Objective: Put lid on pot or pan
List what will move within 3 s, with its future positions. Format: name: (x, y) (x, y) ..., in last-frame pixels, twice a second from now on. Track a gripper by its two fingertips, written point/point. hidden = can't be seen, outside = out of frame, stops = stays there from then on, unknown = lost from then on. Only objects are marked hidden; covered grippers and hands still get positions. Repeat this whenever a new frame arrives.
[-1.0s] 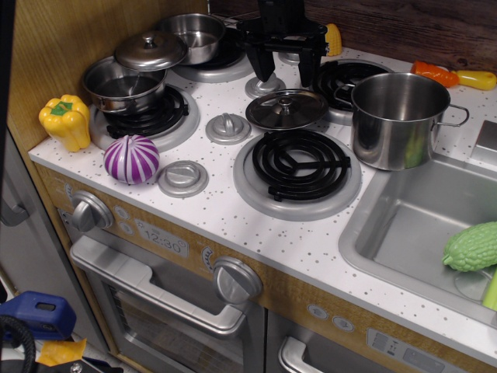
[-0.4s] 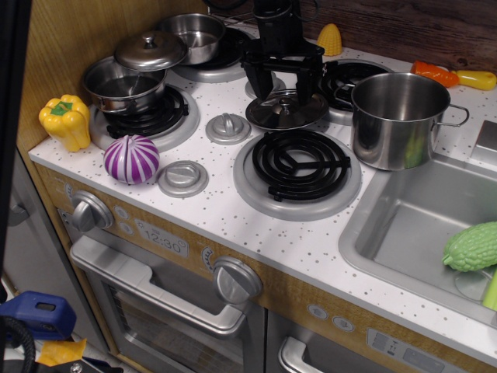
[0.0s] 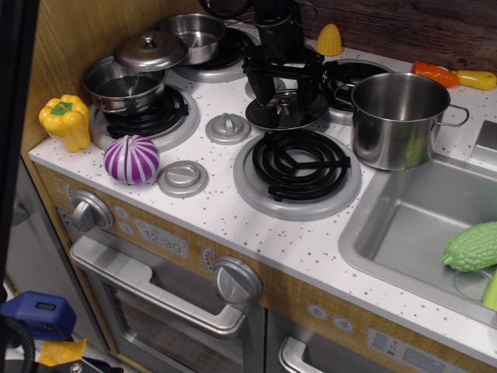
flat steel pot lid: (287, 110) (284, 111) (279, 113) (295, 77) (336, 38) (361, 56) (385, 99)
black robot gripper: (265, 104)/(304, 110) (265, 109)/(295, 113) (269, 110)/(285, 112) (285, 75)/(303, 77) (324, 36)/(345, 39) (348, 51)/(371, 56) (373, 96)/(396, 100)

